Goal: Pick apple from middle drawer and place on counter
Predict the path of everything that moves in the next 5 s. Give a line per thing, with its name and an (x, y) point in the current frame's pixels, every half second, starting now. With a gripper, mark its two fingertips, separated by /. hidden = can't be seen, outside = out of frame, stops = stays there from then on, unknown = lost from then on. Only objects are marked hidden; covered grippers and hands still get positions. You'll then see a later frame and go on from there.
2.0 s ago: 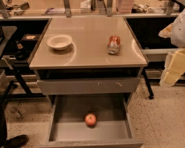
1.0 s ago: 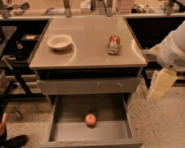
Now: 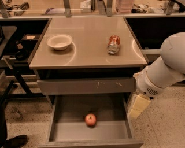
robot gripper: (132, 118)/(133, 76) (123, 128)/(129, 90) (117, 133)/(126, 98) (113, 136)/(123, 104) (106, 137)/(116, 109) (99, 137)/(110, 112) (99, 138)/(110, 114) (95, 136)/(106, 115) (90, 133)/(103, 114) (89, 133)/(102, 114) (86, 134)/(99, 115)

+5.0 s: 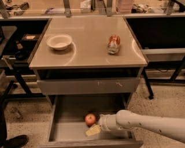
red apple: (90, 120) (90, 120) (90, 120) (90, 120) (88, 121) (87, 122) (86, 123) (86, 123) (84, 122) (84, 121) (84, 119)
robot gripper: (86, 134)/(99, 115) (84, 133)/(97, 114) (82, 130)/(95, 114) (80, 128)/(92, 113) (80, 126)/(90, 114) (80, 124)/(87, 115) (80, 124)/(86, 116) (79, 124)/(86, 115) (77, 123)/(84, 115) (77, 121)/(84, 113) (77, 119)/(83, 112)

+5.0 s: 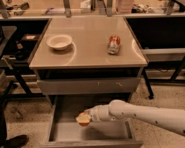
red apple: (84, 119) (83, 116) (83, 113) (82, 110) (82, 103) (80, 100) (79, 92) (79, 81) (79, 75) (79, 65) (78, 50)
robot gripper: (77, 119)/(83, 112) (75, 116)/(82, 108) (74, 113)/(82, 105) (74, 110)/(81, 102) (72, 104)/(80, 95) (70, 101)/(79, 91) (68, 93)/(78, 83) (67, 82)/(77, 72) (67, 75)/(77, 66) (68, 65)/(78, 57) (67, 48)/(76, 41)

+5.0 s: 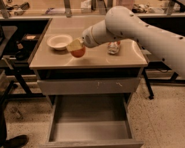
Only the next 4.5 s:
red apple: (78, 50) (78, 47) (79, 44) (81, 41) (83, 41) (85, 42) (88, 42) (89, 44) stops
robot gripper: (67, 48)/(76, 41) (67, 45)/(77, 39) (69, 41)/(78, 35) (72, 38)/(81, 32) (74, 38)/(82, 32) (77, 38)/(85, 33) (79, 39)/(88, 34) (81, 40)/(89, 35) stops

